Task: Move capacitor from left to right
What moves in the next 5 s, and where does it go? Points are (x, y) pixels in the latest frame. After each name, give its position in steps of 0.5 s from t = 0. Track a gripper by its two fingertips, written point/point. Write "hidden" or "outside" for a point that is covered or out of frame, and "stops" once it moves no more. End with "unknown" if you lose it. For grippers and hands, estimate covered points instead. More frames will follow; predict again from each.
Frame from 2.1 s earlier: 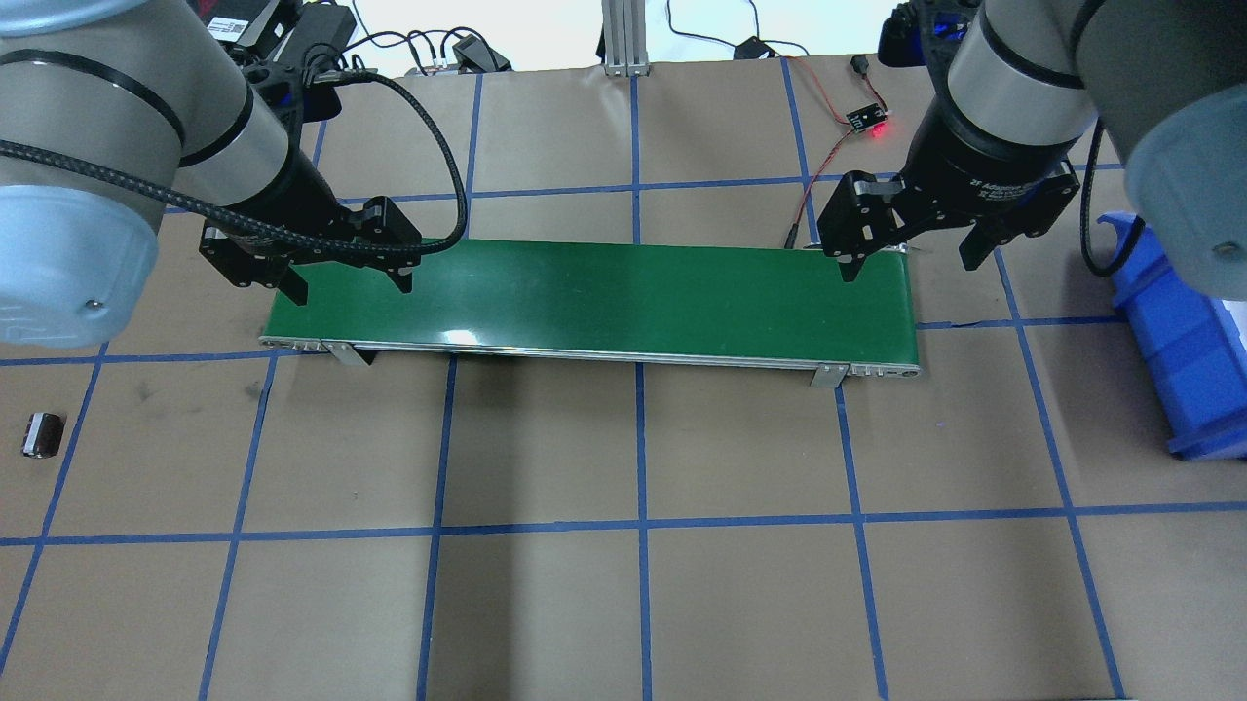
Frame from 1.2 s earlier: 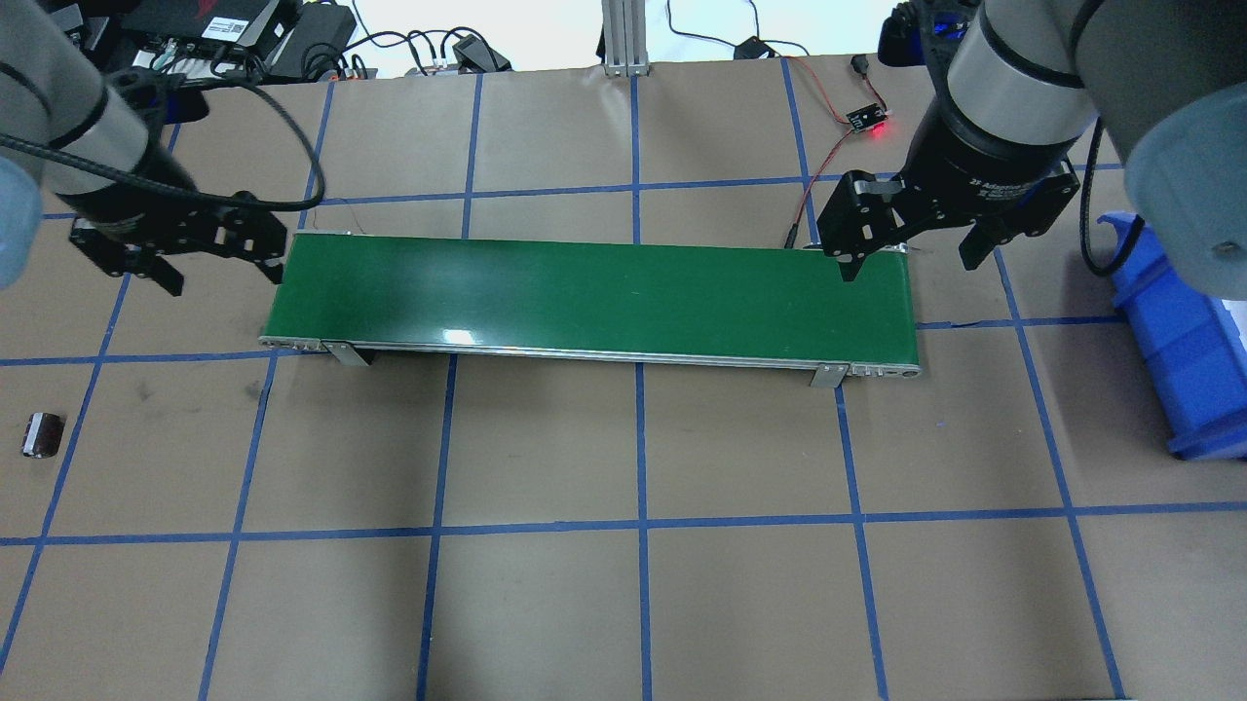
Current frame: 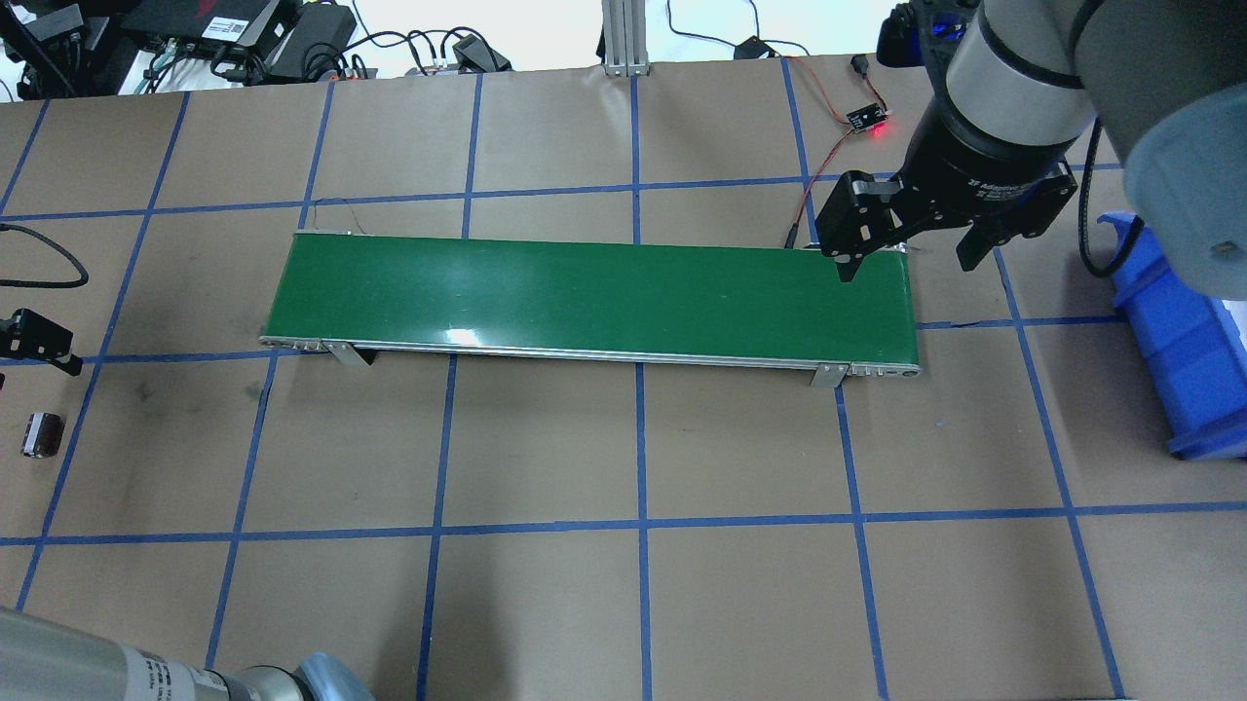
dark cylindrical capacitor: (43, 434) (43, 434) (43, 434) (43, 434) (35, 434) (6, 394) (66, 275) (176, 263) (258, 264) (285, 277) (302, 273)
robot's left gripper: (6, 383)/(78, 369) outside/(67, 401) (14, 430)/(82, 416) (2, 446)/(70, 433) (20, 450)/(51, 444) outside/(13, 402) (56, 274)/(84, 278) (191, 233)/(218, 238) (253, 275)/(277, 278) (275, 285)/(299, 285) (291, 278)/(315, 276)

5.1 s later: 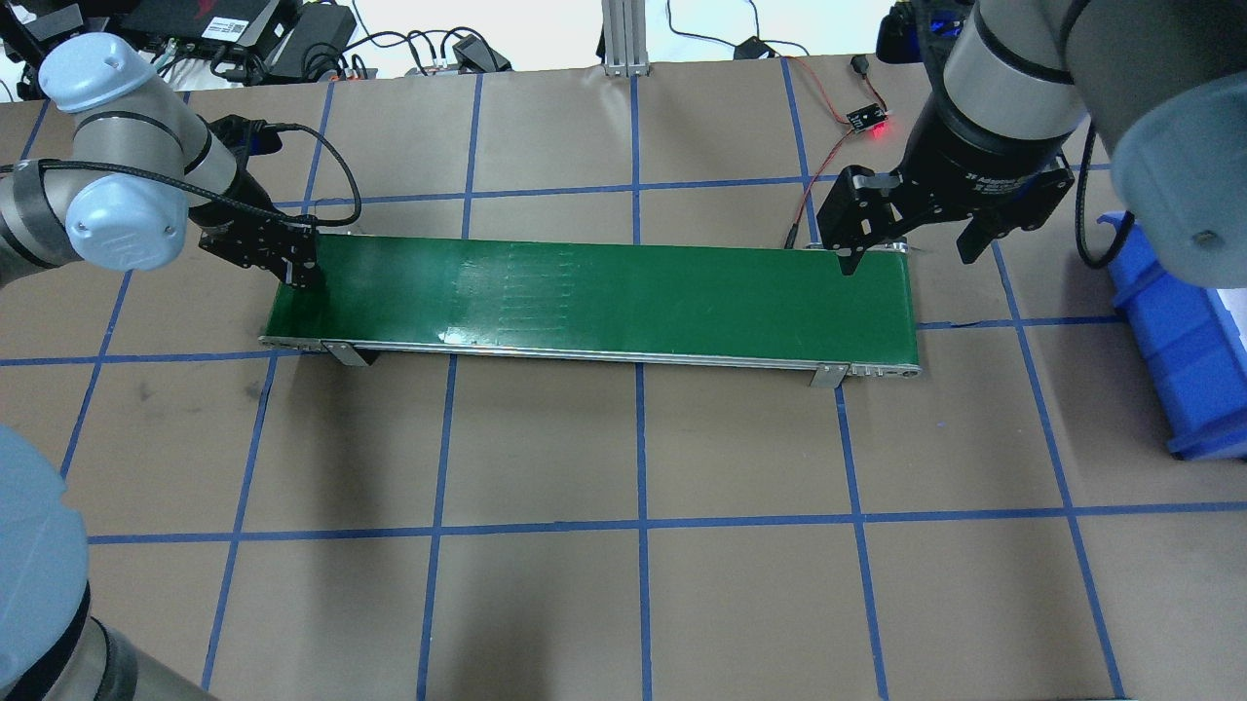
dark cylindrical capacitor: (304, 273) (321, 274) (343, 273) (376, 273) (415, 274) (445, 275) (480, 277) (511, 279) (550, 280) (586, 281) (620, 282)
robot's left gripper: (293, 277)/(316, 275) (295, 269)/(338, 264) (252, 243)/(333, 236) (212, 238)/(301, 234) (204, 247)/(293, 243) stops
robot's right gripper: (848, 266)/(958, 256) (838, 243)/(940, 232) (830, 228)/(922, 220) (823, 256)/(903, 248) (841, 269)/(912, 266) (836, 273)/(905, 272) (827, 273)/(894, 273) (827, 273)/(894, 274) (827, 274)/(893, 275) (820, 270)/(885, 274) (816, 274)/(880, 279)

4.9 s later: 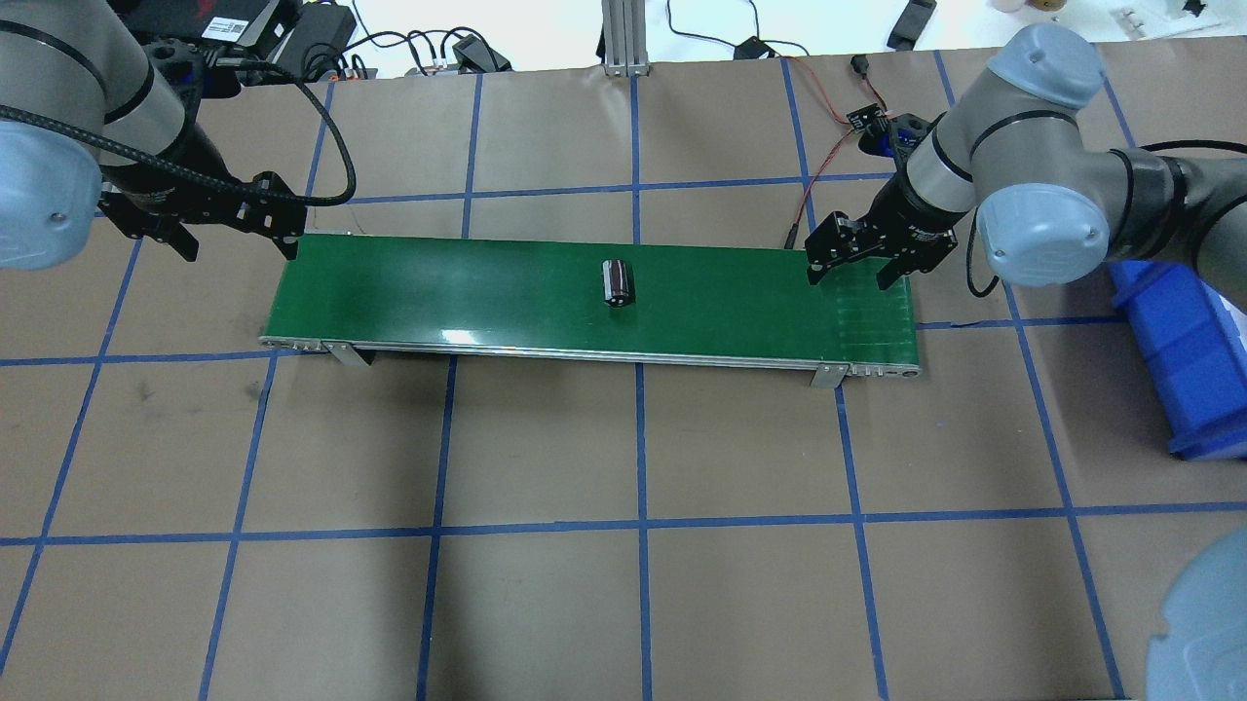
dark cylindrical capacitor: (616, 282) (643, 282) (679, 284) (714, 285) (747, 287) (776, 290) (819, 293) (934, 260) (1045, 244) (1127, 273) (1209, 302)
robot's right gripper: (816, 273)/(880, 278) (816, 275)/(879, 279) (805, 276)/(869, 282) (794, 277)/(859, 284) (776, 274)/(841, 282) (773, 281)/(836, 289) (797, 292)/(851, 294) (875, 275)/(901, 272) (1066, 222)/(1097, 216) outside outside

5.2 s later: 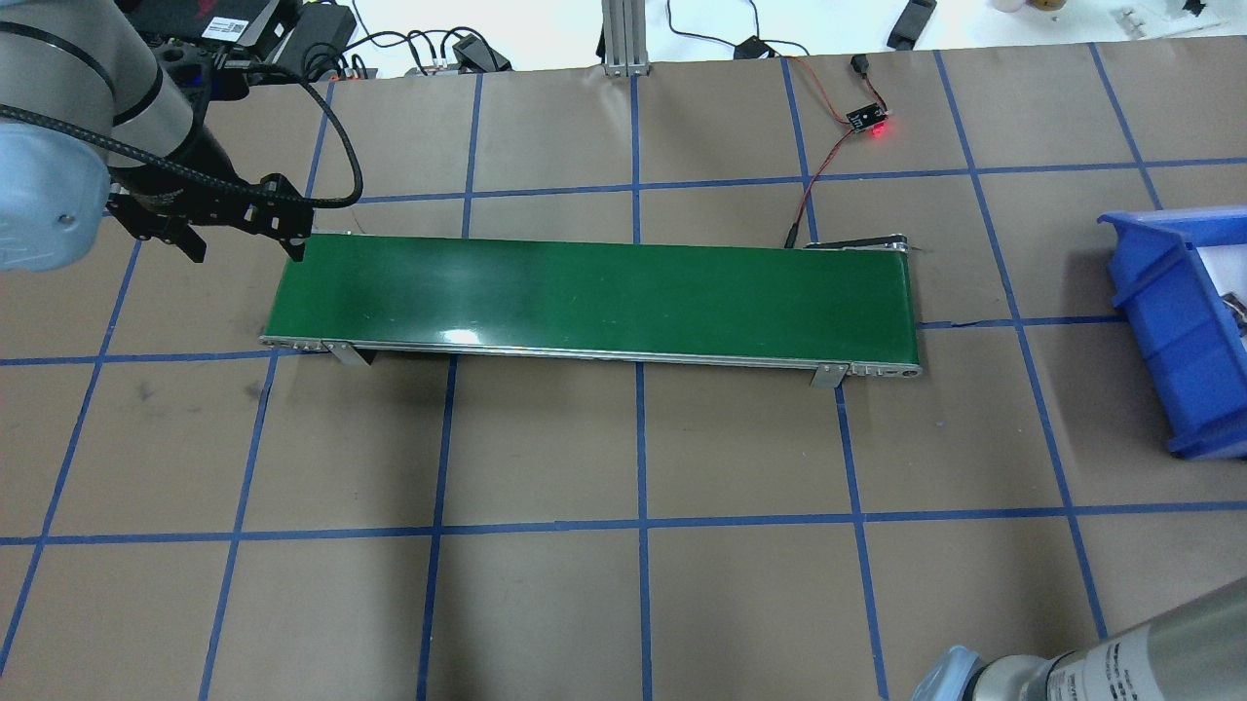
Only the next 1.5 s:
robot's left gripper: (207, 255)/(298, 253) (225, 246)/(314, 242) (253, 243)/(342, 241) (255, 244)/(344, 243)
robot's right gripper: outside (1196, 245)/outside (999, 230)/(1099, 213) (902, 241)/(1005, 226)

